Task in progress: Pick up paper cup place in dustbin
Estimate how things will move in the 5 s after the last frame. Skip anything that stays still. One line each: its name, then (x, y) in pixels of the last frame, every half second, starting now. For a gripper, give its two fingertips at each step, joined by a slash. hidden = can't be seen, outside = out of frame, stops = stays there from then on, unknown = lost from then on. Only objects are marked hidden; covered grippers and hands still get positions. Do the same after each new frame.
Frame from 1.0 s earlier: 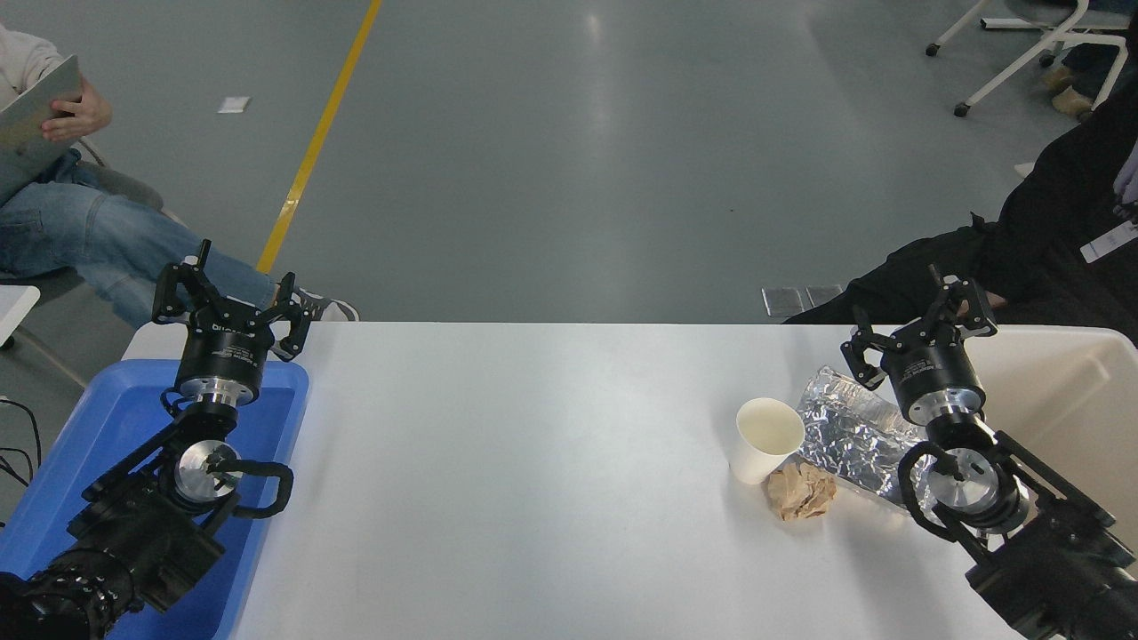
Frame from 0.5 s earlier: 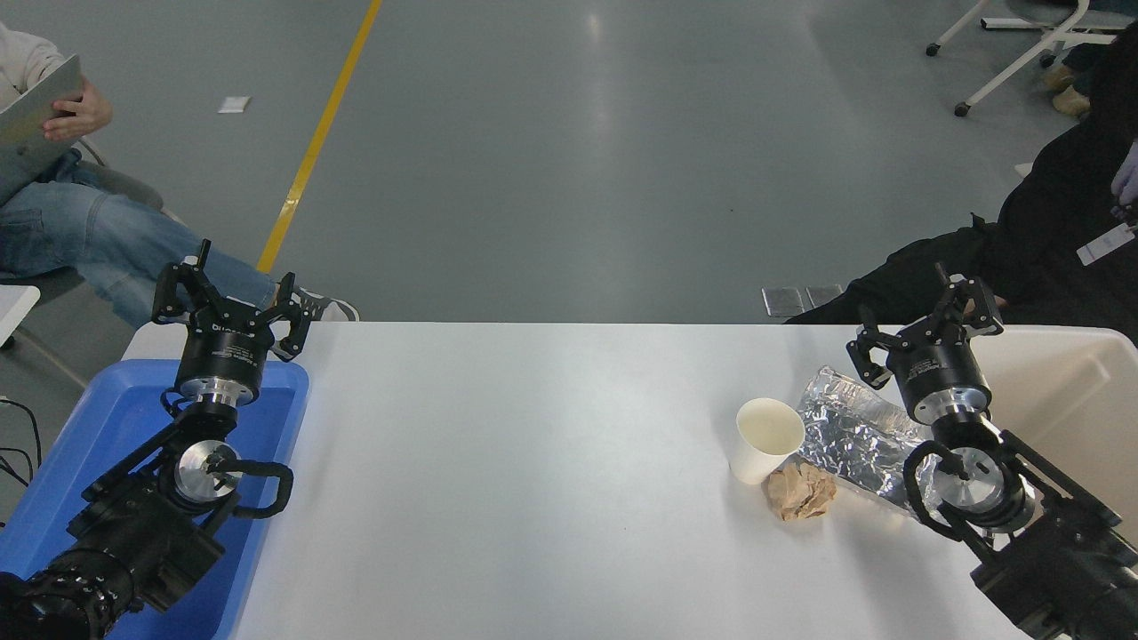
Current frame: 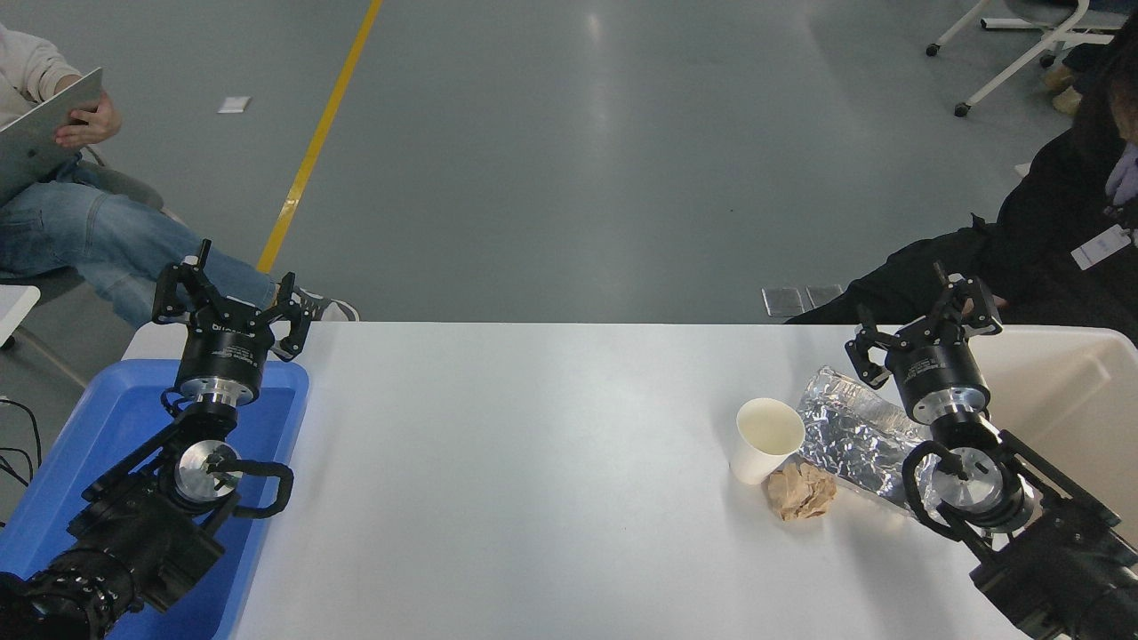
robot's right gripper: (930, 265)/(861, 305) (930, 264)/(862, 304) (940, 256)/(877, 303) (886, 240)/(883, 306) (822, 260)/(866, 313) (778, 305)/(862, 316) (767, 344)/(853, 343) (773, 395)/(850, 397) (779, 424)/(849, 426) (796, 430)/(812, 431) (792, 439)/(792, 439)

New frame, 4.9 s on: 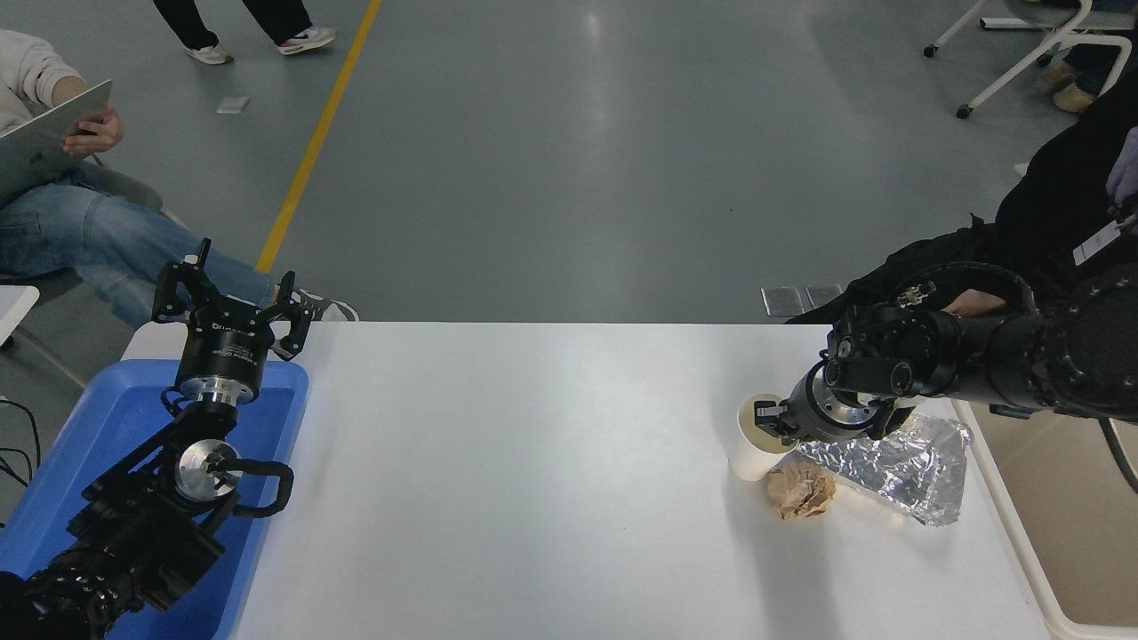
white paper cup: (765, 436) (758, 425) (764, 342) (781, 285) (884, 268) (1068, 325) (1130, 421) (1133, 452) (1120, 453) (1082, 483) hidden
robot's right gripper: (794, 439)/(794, 439) (790, 424)/(790, 424) (802, 338)/(802, 338) (825, 272)/(825, 272) (910, 265)/(910, 265) outside outside outside outside (1136, 434)/outside (1121, 421)/outside

